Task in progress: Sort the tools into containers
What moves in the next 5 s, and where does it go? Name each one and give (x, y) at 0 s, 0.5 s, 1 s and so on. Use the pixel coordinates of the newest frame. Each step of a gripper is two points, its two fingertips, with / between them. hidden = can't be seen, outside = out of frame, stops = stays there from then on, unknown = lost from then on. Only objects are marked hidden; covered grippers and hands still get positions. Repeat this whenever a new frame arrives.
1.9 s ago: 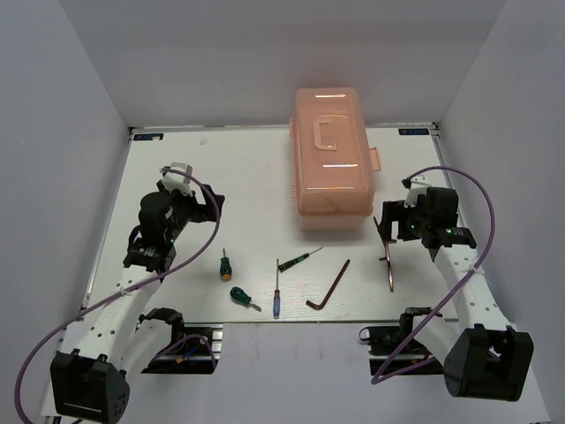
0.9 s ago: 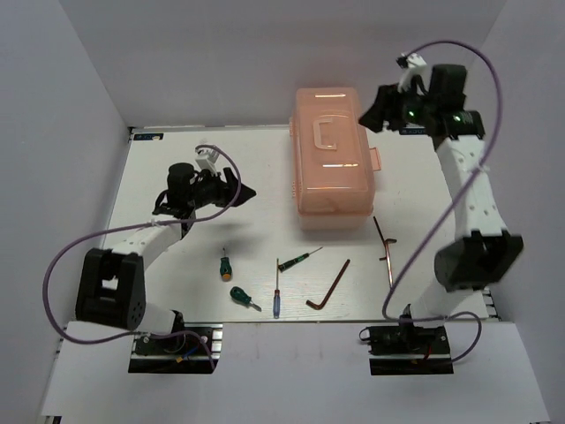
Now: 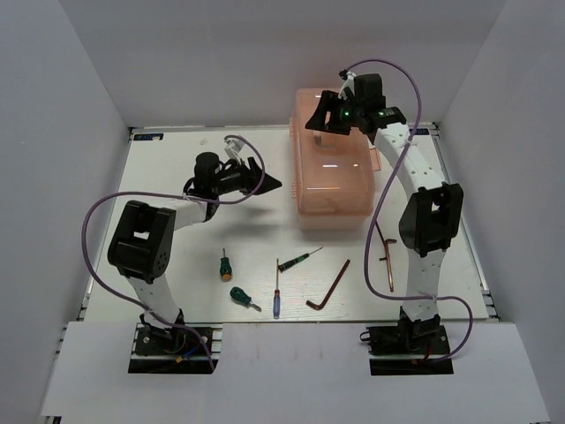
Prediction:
robot's left gripper: (272, 183)/(281, 184) (284, 173)/(294, 175) (289, 169)/(300, 171) (286, 167)/(299, 168) (280, 130)/(295, 132) (293, 124)/(307, 122) (303, 130)/(318, 126) (304, 128)/(319, 120) (311, 127)/(319, 122) (311, 129)/(314, 127) (311, 129)/(314, 127)
robot's right gripper: (307, 126)/(323, 129) (307, 131)/(319, 134) (309, 133)/(314, 136) (311, 135)/(315, 137) (312, 132)/(316, 135) (312, 132)/(316, 135) (311, 133)/(315, 136) (314, 133)/(317, 136) (312, 134)/(316, 137) (310, 134)/(317, 139) (367, 125)/(384, 127)

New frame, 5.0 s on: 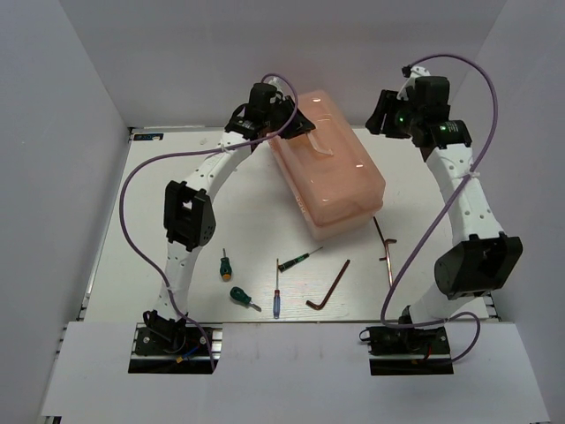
pink plastic toolbox: (327, 165) (325, 163) (306, 159) (300, 158) (299, 158) (298, 159) (303, 155) (311, 156) (311, 161) (310, 164) (316, 168)
robot's left gripper: (311, 129)/(314, 127) (305, 127)/(308, 125) (280, 125)/(282, 123) (276, 125)/(278, 123) (276, 125)/(277, 123) (276, 128)/(277, 126) (271, 126)/(272, 124) (260, 126)/(261, 124) (244, 144)/(245, 143) (223, 150)/(227, 140) (218, 154)/(223, 142)
robot's right gripper: (367, 125)/(384, 127) (385, 157)/(402, 163) (381, 150)/(391, 160) (358, 150)/(365, 159) (337, 145)/(344, 153) (330, 151)/(330, 151) (341, 153)/(342, 154) (370, 157)/(371, 158) (383, 161)/(384, 162) (389, 166)/(390, 167) (395, 165)/(396, 166)

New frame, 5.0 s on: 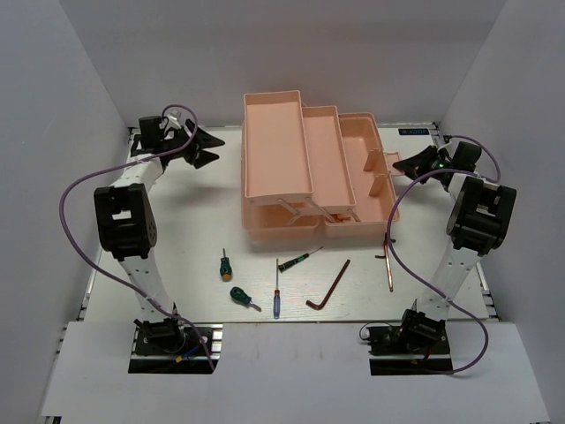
medium hex key: (389, 262) (389, 262) (389, 262) (389, 262) (392, 262) (400, 257) (392, 228) (376, 207) (366, 201) hidden (366, 201)
large hex key: (331, 288) (331, 288) (331, 288) (331, 288) (331, 288) (331, 288) (331, 288) (330, 286) (330, 281) (356, 243) (376, 195)
robot's left gripper: (218, 156)/(223, 143) (193, 156)/(210, 148) (228, 212)/(236, 213) (260, 243)/(270, 251) (270, 254)/(280, 264) (303, 271)/(315, 288) (323, 275)/(337, 293) (330, 274)/(339, 283) (336, 278)/(338, 280) (364, 251)/(366, 253) (379, 188)/(381, 189)
robot's right gripper: (395, 165)/(396, 166) (405, 162)/(422, 173) (406, 236)/(413, 236) (383, 264)/(392, 262) (390, 259)/(391, 259) (397, 259)/(397, 259) (388, 227)/(388, 227) (365, 185)/(383, 183) (395, 201)/(395, 201) (412, 219)/(421, 222) (411, 223)/(418, 226)

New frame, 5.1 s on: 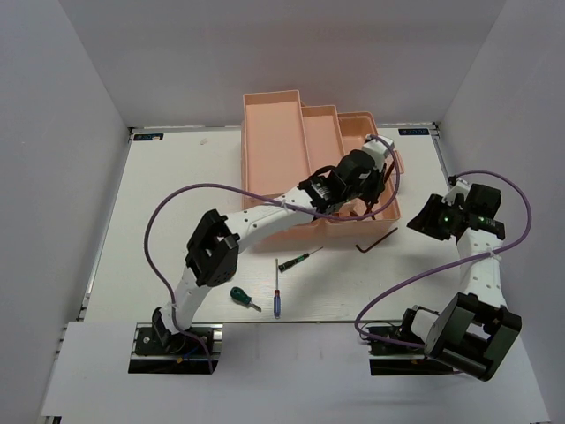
thin hex key: (377, 241) (377, 241) (377, 241) (377, 241) (377, 241) (377, 241) (377, 241) (377, 244) (378, 249) (380, 253) (380, 254)
large hex key: (379, 187) (372, 169) (360, 175) (354, 192) stops
robot's left gripper: (381, 185)/(383, 186) (377, 162)/(379, 163) (360, 156)/(376, 158) (341, 170)/(341, 170) (247, 251)/(264, 260) (241, 245)/(258, 256) stops
robot's right gripper: (409, 224)/(417, 227) (406, 224)/(413, 227) (394, 230)/(406, 236) (391, 242)/(400, 236) (380, 263)/(380, 247) (382, 249)/(380, 236) (380, 250)/(377, 239) (379, 252)/(375, 244) (383, 262)/(378, 254) stops

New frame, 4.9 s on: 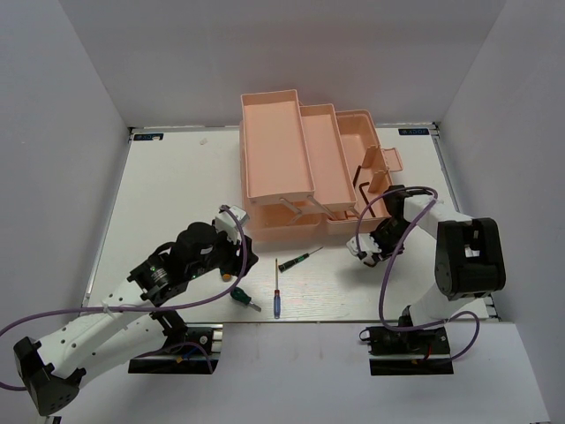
thin hex key: (380, 254) (380, 254) (385, 260) (380, 215) (368, 173) (358, 174) (354, 175) stops
blue-handled screwdriver: (276, 291) (276, 291) (276, 291) (276, 291) (276, 291) (280, 292) (285, 292) hidden hidden hidden (325, 152)
slim black-green screwdriver: (298, 260) (298, 260) (298, 260) (298, 260) (298, 260) (313, 260) (332, 260) (355, 254) (361, 243) (362, 238) (365, 236)
robot's left gripper: (241, 246)/(257, 257) (241, 246)/(257, 257) (252, 253)/(266, 265) (256, 269)/(269, 278) (262, 285)/(279, 295) (271, 295)/(286, 302) (289, 300)/(290, 300) (349, 217)/(352, 218) (336, 152)/(339, 153) (323, 150)/(344, 155) (260, 196)/(277, 203)
robot's right gripper: (383, 260)/(378, 254) (383, 260)/(383, 260) (380, 263)/(380, 263) (384, 216)/(384, 216) (363, 165)/(378, 159) (366, 176)/(378, 174) (377, 194)/(377, 194) (366, 234)/(383, 228) (371, 244)/(385, 239) (368, 252)/(383, 236) (371, 250)/(380, 230)

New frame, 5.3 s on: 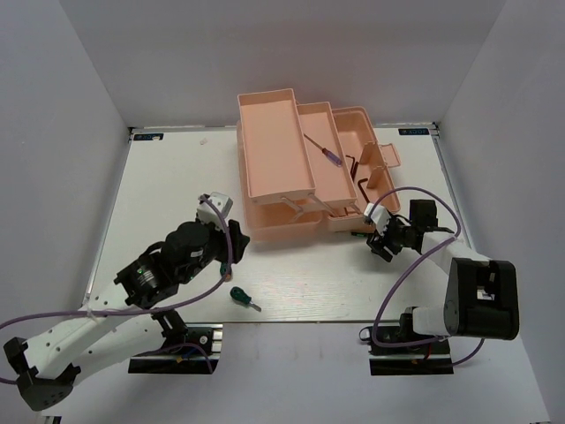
slim black-green screwdriver: (371, 237) (371, 239) (368, 246) (358, 251) (351, 254) (348, 256) (345, 258) (340, 251) (334, 179) (328, 136) (321, 161)
robot's left gripper: (231, 231)/(248, 237) (221, 241)/(238, 246) (222, 246)/(239, 251) (225, 256)/(242, 259) (225, 261)/(242, 263) (227, 261)/(245, 264) (227, 262)/(244, 264) (228, 263)/(245, 265) (219, 275)/(238, 274) (213, 275)/(233, 272) (213, 272)/(230, 269)
robot's right gripper: (372, 250)/(381, 232) (373, 251)/(379, 236) (371, 245)/(378, 231) (364, 254)/(369, 241) (361, 252)/(368, 243) (338, 257)/(349, 251) (342, 248)/(344, 247) (336, 266)/(336, 265) (351, 200)/(352, 198) (321, 139)/(323, 138) (321, 175)/(339, 166)

